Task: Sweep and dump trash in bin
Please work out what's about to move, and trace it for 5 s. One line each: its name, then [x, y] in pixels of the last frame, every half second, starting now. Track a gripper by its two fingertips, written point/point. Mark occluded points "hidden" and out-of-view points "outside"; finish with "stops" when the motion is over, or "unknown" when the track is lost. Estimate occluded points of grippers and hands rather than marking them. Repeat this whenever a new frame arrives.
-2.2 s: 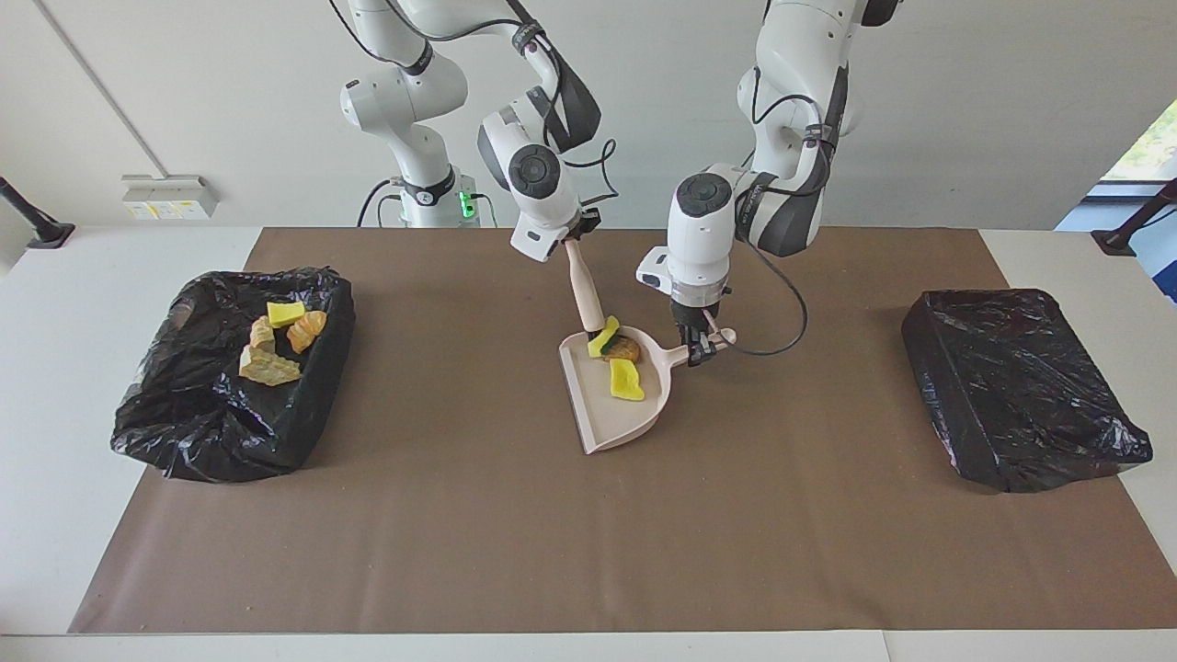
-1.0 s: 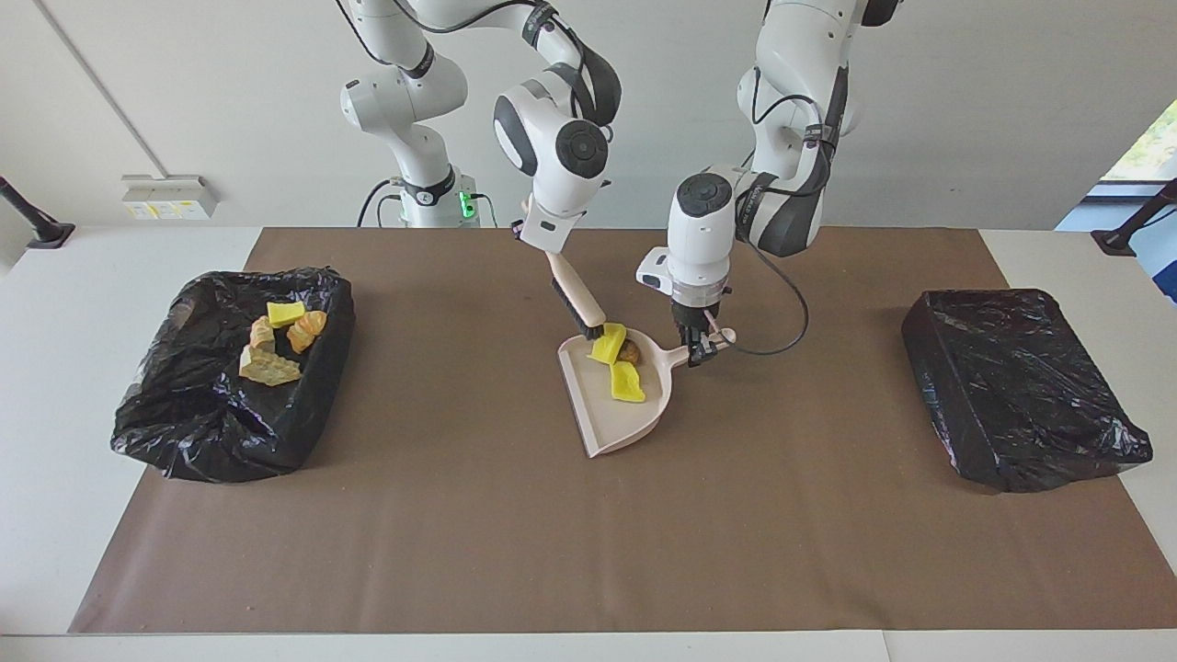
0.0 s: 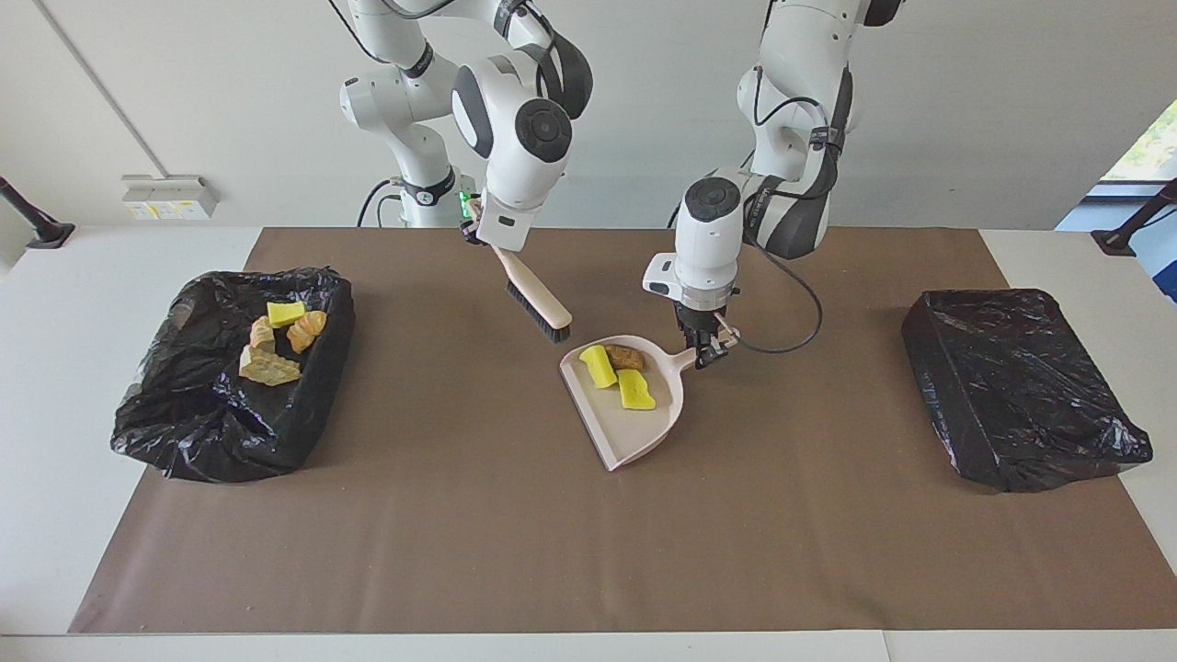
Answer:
pink dustpan: [627, 393] [656, 408] [702, 406] [907, 358] [1010, 334] [1083, 322] [1110, 311] [1123, 300] [1073, 316] [974, 350] [838, 383]
hand brush with black bristles: [528, 285] [537, 259] [548, 252] [561, 265] stops
yellow and green sponge: [598, 366] [623, 379] [665, 375] [856, 328] [951, 306] [1013, 305] [988, 329] [962, 349] [964, 349] hidden hidden
yellow sponge piece: [635, 390] [664, 403] [708, 399] [906, 348] [1006, 324] [1070, 314] [1051, 323] [1030, 341] hidden hidden [1028, 336]
brown bread piece: [623, 359] [649, 371] [691, 366] [880, 316] [977, 293] [1037, 286] [1006, 302] [957, 316] stops
robot's left gripper: [693, 354]/[701, 367] [720, 363]/[730, 376] [847, 338]/[861, 351] [999, 295]/[1017, 307] [1112, 264]/[1136, 272] [1166, 249]/outside outside outside [1159, 242]/outside [977, 293]/[998, 303] [817, 316]/[836, 324]
robot's right gripper: [485, 243]/[497, 237] [525, 206]/[538, 205] [558, 205]/[570, 206] [562, 220]/[574, 221] [568, 230]/[581, 231] [563, 233]/[598, 232] [530, 263]/[579, 262] [435, 256]/[493, 260] [338, 202]/[399, 212] [279, 187]/[343, 195] [261, 190]/[326, 194]

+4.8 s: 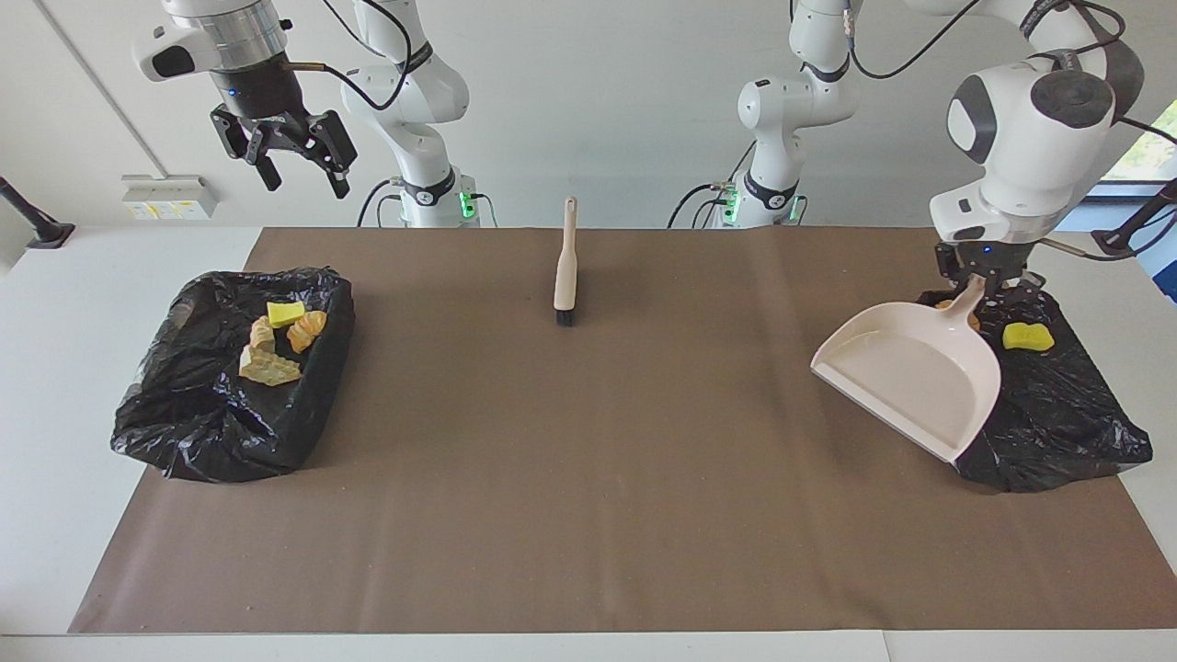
pink dustpan: [914, 371] [724, 401] [617, 436] [603, 442] [587, 449] [573, 459] stops
robot's left gripper: [873, 313]/[893, 322] [743, 323]/[763, 329] [633, 353]/[652, 357] [606, 363]/[625, 365] [577, 380]/[595, 381] [566, 389]/[583, 389] [558, 390]/[597, 389] [619, 368]/[675, 371] [789, 283]/[854, 292] [884, 221]/[956, 233] [878, 225]/[949, 235]

